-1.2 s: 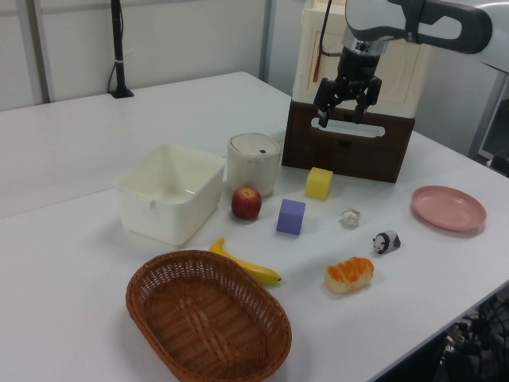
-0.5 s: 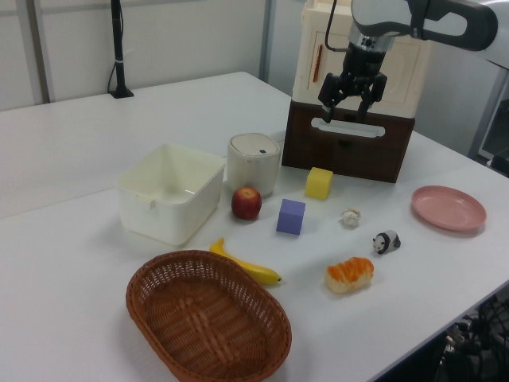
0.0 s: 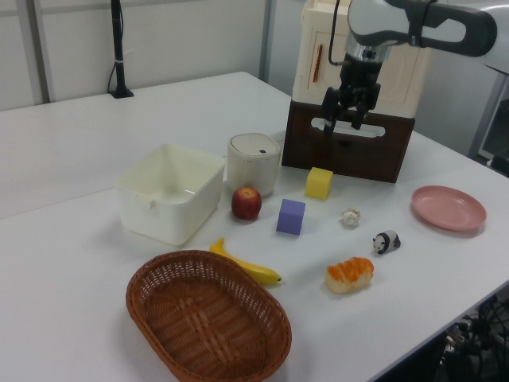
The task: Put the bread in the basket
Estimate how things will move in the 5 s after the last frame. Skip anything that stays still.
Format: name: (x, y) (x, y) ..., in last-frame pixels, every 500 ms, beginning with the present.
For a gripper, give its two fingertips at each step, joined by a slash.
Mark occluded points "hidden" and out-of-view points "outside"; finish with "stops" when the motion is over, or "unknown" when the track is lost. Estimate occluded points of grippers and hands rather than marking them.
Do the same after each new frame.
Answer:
gripper: (354, 129)/(328, 135) (356, 173)/(356, 192) (364, 213)/(383, 232) (349, 220)/(369, 242) (346, 231)/(366, 253) (340, 246)/(361, 267) (340, 262)/(362, 282) (335, 252)/(356, 273) (332, 242)/(350, 263) (330, 238)/(347, 260) (330, 238)/(347, 260)

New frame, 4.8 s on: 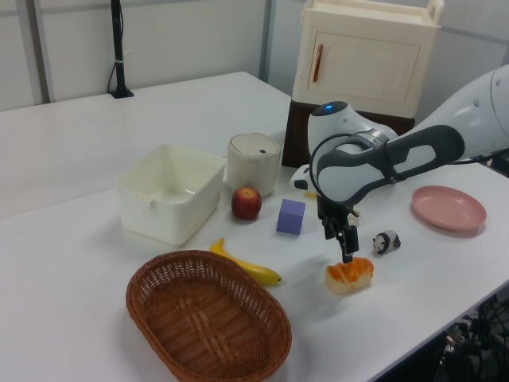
bread roll: (349, 275) (349, 275) (349, 275) (349, 275) (348, 275) (339, 257) (307, 224) (257, 250) (220, 291) (216, 301) (232, 297)
gripper: (331, 239)/(347, 260) (334, 242)/(351, 264) (341, 256)/(360, 278) (342, 261)/(360, 282) (348, 271)/(354, 277) (341, 257)/(344, 261) (311, 227)/(310, 230) (264, 247)/(262, 250) (223, 294)/(220, 297) (224, 282)/(213, 302) (234, 251)/(213, 280)

